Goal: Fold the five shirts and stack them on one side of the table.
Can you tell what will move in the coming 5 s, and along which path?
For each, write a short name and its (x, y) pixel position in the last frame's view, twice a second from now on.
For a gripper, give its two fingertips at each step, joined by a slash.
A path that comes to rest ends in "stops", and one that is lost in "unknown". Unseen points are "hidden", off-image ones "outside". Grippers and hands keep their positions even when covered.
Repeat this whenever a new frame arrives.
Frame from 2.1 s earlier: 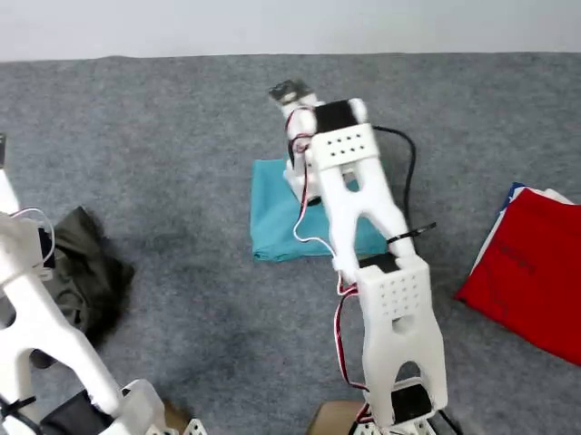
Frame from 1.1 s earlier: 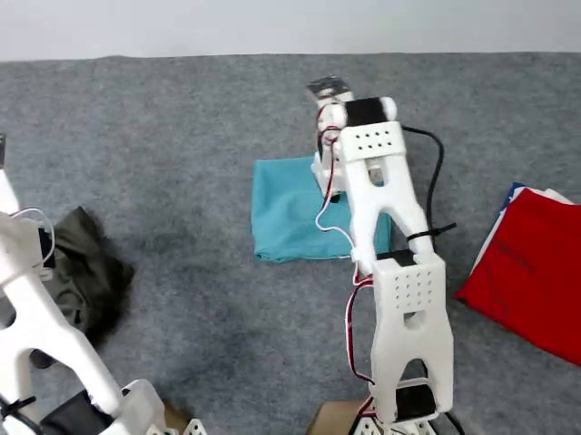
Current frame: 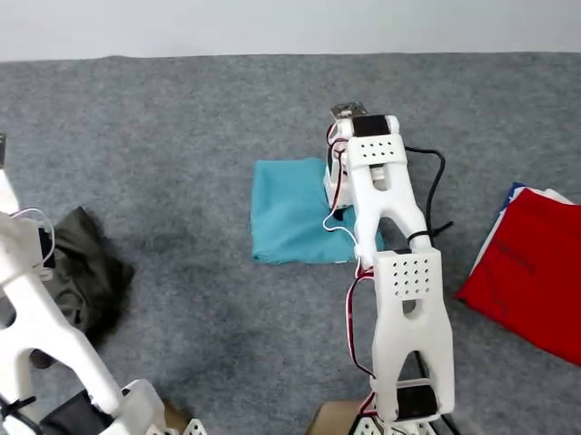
folded teal shirt: (320, 209) (345, 198) (370, 186) (378, 180) (379, 179) (379, 179) (379, 179) (379, 178) (381, 175) (391, 177) (440, 193)
right gripper: (340, 216)/(361, 204) (368, 194)/(384, 184) (397, 172)/(408, 164) (408, 161)/(424, 149) (401, 149)/(438, 152) (370, 156)/(412, 176) (358, 175)/(399, 196) (360, 186)/(394, 202) (375, 182)/(395, 191) (394, 181)/(405, 185) (439, 190)/(450, 193)

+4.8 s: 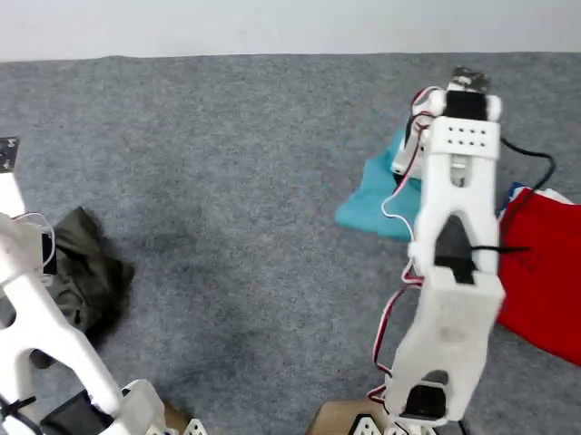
folded teal shirt: (404, 186) (495, 204) (525, 223) (537, 246) (540, 258) (541, 267) (542, 270) (542, 271) (542, 272) (541, 272) (548, 276)
right gripper: (404, 183)/(415, 186) (492, 199)/(503, 203) (530, 217)/(540, 222) (557, 248)/(567, 253) (551, 253)/(561, 259) (535, 252)/(546, 258) (527, 242)/(541, 250) (523, 226)/(542, 237) (519, 210)/(543, 223) (577, 256)/(579, 272) outside

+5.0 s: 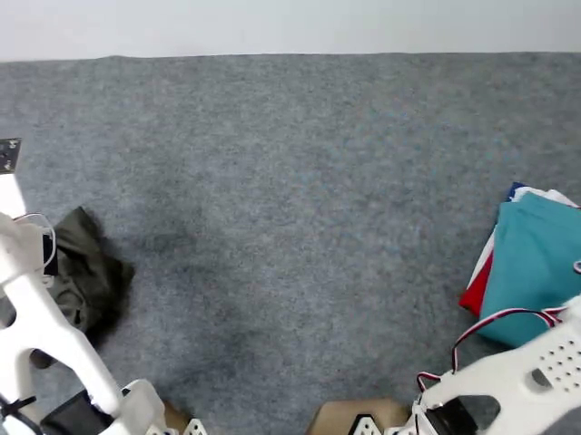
dark olive shirt: (69, 283) (69, 283) (69, 283) (69, 283) (69, 283) (72, 276) (88, 261) (141, 250) (194, 240) (205, 237) (205, 237)
left gripper: (43, 263)/(53, 261) (43, 263)/(53, 261) (43, 263)/(53, 261) (40, 264)/(59, 264) (39, 272)/(74, 279) (56, 258)/(85, 268) (82, 206)/(95, 212) (91, 201)/(116, 218) (100, 196)/(137, 224) (144, 223)/(175, 251) (175, 243)/(200, 266)
right gripper: outside outside outside (472, 273)/(488, 281) (458, 291)/(470, 296) (450, 313)/(461, 317) (444, 320)/(455, 324) (430, 314)/(441, 317) (417, 308)/(428, 310) stops

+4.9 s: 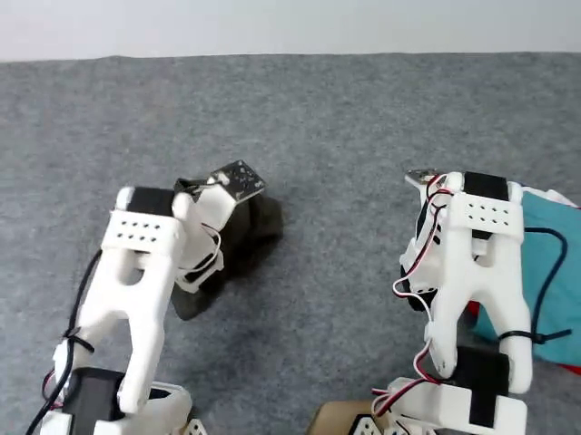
dark olive shirt: (205, 237) (203, 235) (202, 233) (198, 232) (195, 234) (195, 234) (196, 231) (200, 214) (228, 192) (257, 189) (278, 193)
left gripper: (186, 252)/(209, 276) (130, 208)/(165, 224) (74, 164)/(121, 173) (25, 181)/(69, 178) (0, 272)/(19, 258) (0, 314)/(1, 296) (0, 317)/(5, 301) (0, 317)/(5, 301) (0, 317)/(7, 303) stops
right gripper: (414, 306)/(425, 309) (414, 306)/(425, 309) (414, 306)/(425, 309) (410, 301)/(422, 303) (372, 269)/(389, 267) (290, 236)/(316, 224) (241, 250)/(264, 229) (239, 197)/(252, 186) (244, 134)/(254, 126) (260, 105)/(270, 97) (314, 121)/(324, 114)

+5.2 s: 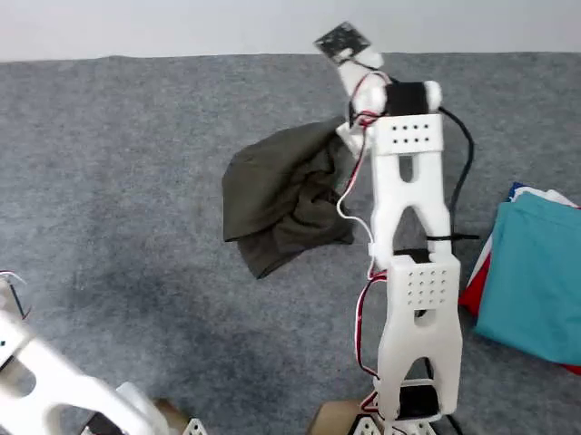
dark olive shirt: (287, 193) (286, 192) (287, 193) (287, 193) (287, 193) (290, 191) (297, 191) (340, 198) (352, 202) (353, 205) (348, 203)
left gripper: (0, 317)/(9, 304) (0, 318)/(15, 305) (0, 320)/(25, 307) (0, 321)/(23, 309) (0, 322)/(19, 310) (3, 319)/(23, 306) (16, 299)/(45, 289) (113, 268)/(143, 275) (182, 256)/(208, 271) (238, 249)/(259, 271) (262, 227)/(279, 249)
right gripper: (345, 132)/(355, 125) (281, 172)/(300, 147) (210, 231)/(227, 198) (204, 236)/(220, 207) (221, 224)/(230, 208) (231, 176)/(239, 166) (294, 111)/(304, 101) (440, 92)/(450, 82) (471, 107)/(481, 97) (466, 127)/(476, 117) (464, 138)/(474, 129)

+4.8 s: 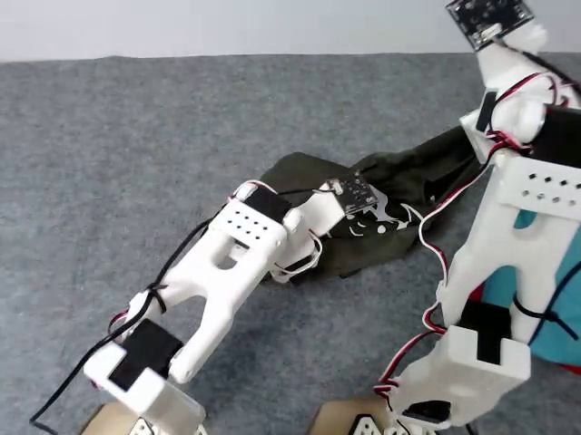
dark olive shirt: (354, 207) (339, 199) (323, 191) (273, 177) (258, 203) (288, 242) (336, 287) (342, 351) (292, 280) (291, 261) (285, 272)
left gripper: (272, 245)/(290, 270) (247, 201)/(261, 217) (221, 156)/(231, 164) (119, 116)/(134, 118) (33, 141)/(52, 146) (0, 200)/(9, 205) (0, 259)/(0, 265) (4, 340)/(8, 350) (38, 204)/(56, 215) (108, 162)/(119, 168) (123, 160)/(133, 167)
right gripper: (464, 139)/(474, 130) (464, 137)/(474, 128) (464, 136)/(473, 127) (472, 123)/(482, 114) (515, 100)/(530, 93) (563, 117)/(578, 112) (579, 189)/(579, 190) (573, 252)/(577, 255) (521, 146)/(539, 143) (430, 119)/(440, 111) (383, 137)/(393, 129)

